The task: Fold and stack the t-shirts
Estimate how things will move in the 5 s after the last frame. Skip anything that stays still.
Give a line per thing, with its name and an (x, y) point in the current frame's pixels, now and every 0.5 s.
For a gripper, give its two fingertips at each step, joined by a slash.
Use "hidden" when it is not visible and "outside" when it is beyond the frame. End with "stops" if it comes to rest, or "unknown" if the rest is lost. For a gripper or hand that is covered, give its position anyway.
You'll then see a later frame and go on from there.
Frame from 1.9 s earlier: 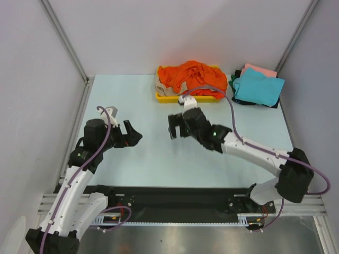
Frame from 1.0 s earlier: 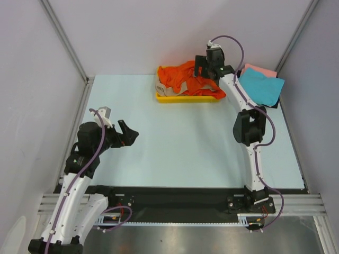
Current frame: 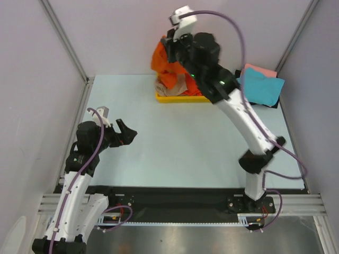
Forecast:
orange t-shirt: (177, 67) (183, 138) (185, 149) (185, 149) (185, 149) (185, 149) (186, 149) (192, 146) (189, 132) (185, 125) (187, 145)
robot's left gripper: (120, 134)/(136, 132) (119, 134)/(135, 132) (119, 138)/(136, 135) (163, 167)/(178, 173) (184, 176)/(195, 182) (187, 178)/(190, 179) (188, 178)/(188, 178) (181, 177)/(181, 177) (153, 130)/(153, 130) (100, 101)/(100, 101) (78, 86)/(78, 86)
robot's right gripper: (166, 38)/(166, 38) (225, 94)/(225, 94) (238, 121)/(254, 128) (229, 130)/(243, 136) (228, 124)/(241, 130) (227, 123)/(240, 129) (223, 117)/(235, 123) (227, 117)/(227, 117) (239, 88)/(239, 88) (263, 100)/(263, 100) (298, 101)/(298, 101)

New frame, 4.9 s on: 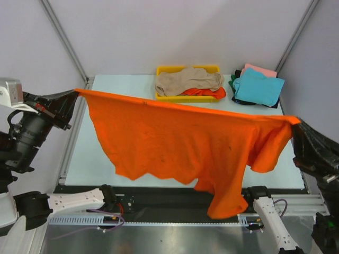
orange t-shirt: (188, 144) (182, 151) (180, 155) stops
robot's left gripper: (77, 89)/(77, 89) (116, 96)/(116, 96) (112, 111)/(127, 107) (115, 137)/(131, 134) (113, 137)/(129, 135) (113, 137)/(129, 135) (115, 142)/(131, 139) (136, 181)/(150, 181) (130, 194)/(143, 192) (137, 191)/(137, 191) (140, 185)/(140, 185)
robot's right gripper: (296, 113)/(296, 113) (234, 79)/(234, 79) (217, 98)/(233, 98) (209, 114)/(218, 114) (210, 109)/(211, 109) (211, 96)/(215, 95) (221, 102)/(236, 104) (208, 147)/(223, 149) (202, 155)/(217, 157) (205, 168)/(220, 170) (211, 193)/(227, 193)

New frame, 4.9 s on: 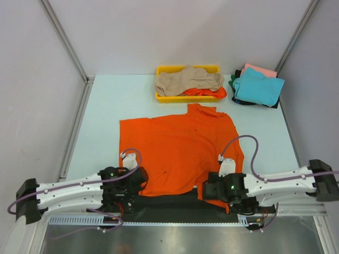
orange t-shirt: (181, 155) (181, 154) (181, 153) (182, 150) (182, 146) (182, 142) stops
robot's left gripper: (140, 186)/(140, 186) (140, 186)/(140, 186) (140, 186)/(140, 186) (142, 179)/(142, 179) (138, 167)/(138, 167) (132, 152)/(132, 152) (130, 150)/(130, 150) (121, 150)/(134, 142) (124, 167)/(136, 158) (125, 167)/(136, 158) (127, 172)/(138, 163)
robot's right gripper: (212, 190)/(228, 191) (217, 198)/(230, 199) (224, 200)/(224, 200) (216, 185)/(216, 185) (218, 164)/(218, 164) (224, 146)/(224, 146) (223, 140)/(223, 140) (225, 130)/(242, 136) (228, 155)/(242, 166) (232, 158)/(241, 166) (236, 161)/(237, 162)

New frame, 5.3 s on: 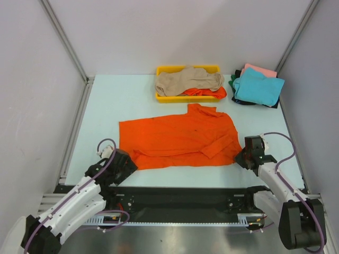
orange t-shirt: (181, 141) (181, 141) (180, 137) (178, 128) (177, 140) stops
robot's left gripper: (124, 178)/(136, 168) (124, 169)/(130, 163) (123, 147)/(123, 147) (119, 153)/(119, 153) (121, 161)/(121, 161) (109, 158)/(119, 142) (110, 144)/(123, 131) (107, 142)/(119, 129) (105, 144)/(118, 131) (105, 133)/(114, 123) (111, 128)/(118, 121)
robot's right gripper: (235, 159)/(237, 160) (236, 158)/(237, 158) (233, 142)/(234, 143) (238, 146)/(239, 147) (236, 156)/(237, 156) (229, 149)/(242, 162) (213, 116)/(224, 122) (207, 108)/(212, 111) (209, 109)/(209, 109) (197, 103)/(197, 103) (200, 96)/(200, 96)

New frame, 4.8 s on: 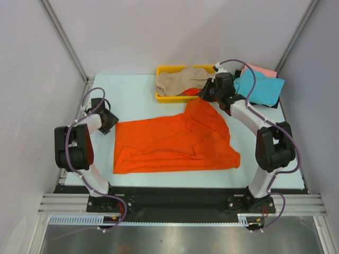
orange t-shirt: (177, 141) (177, 142) (177, 143) (177, 145) (177, 148) (178, 150) (178, 152) (178, 152) (178, 152) (182, 142) (188, 138)
robot's left gripper: (110, 130)/(116, 123) (117, 125)/(121, 120) (119, 124)/(119, 124) (115, 129)/(115, 129) (112, 132)/(112, 132) (112, 138)/(112, 138) (104, 150)/(115, 137) (108, 158)/(119, 145) (118, 152)/(120, 150) (126, 151)/(126, 151) (141, 162)/(141, 162)
robot's right gripper: (199, 94)/(199, 94) (203, 98)/(203, 98) (207, 101)/(207, 101) (219, 113)/(219, 113) (224, 115)/(224, 115) (229, 125)/(229, 125) (229, 135)/(242, 145) (224, 135)/(236, 144) (224, 139)/(224, 139) (220, 113)/(220, 113) (222, 112)/(222, 112)

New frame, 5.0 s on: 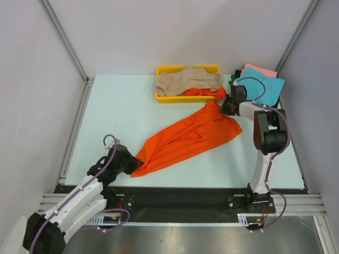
orange t-shirt: (189, 138) (189, 141) (185, 142) (183, 142) (190, 142) (201, 143) (198, 144) stops
robot's left gripper: (142, 163)/(142, 163) (140, 161)/(140, 161) (130, 168)/(139, 160) (137, 166)/(137, 165) (151, 171)/(151, 171) (158, 185)/(169, 179) (142, 166)/(155, 160) (138, 169)/(150, 163) (138, 170)/(150, 164) (139, 169)/(151, 164) (139, 171)/(150, 167)
robot's right gripper: (221, 112)/(221, 112) (215, 104)/(228, 109) (224, 126)/(238, 134) (228, 126)/(229, 126) (235, 116)/(235, 116) (227, 121)/(244, 127) (184, 176)/(196, 176) (164, 182)/(174, 183) (169, 192)/(179, 191) (166, 189)/(171, 189) (175, 187)/(175, 187)

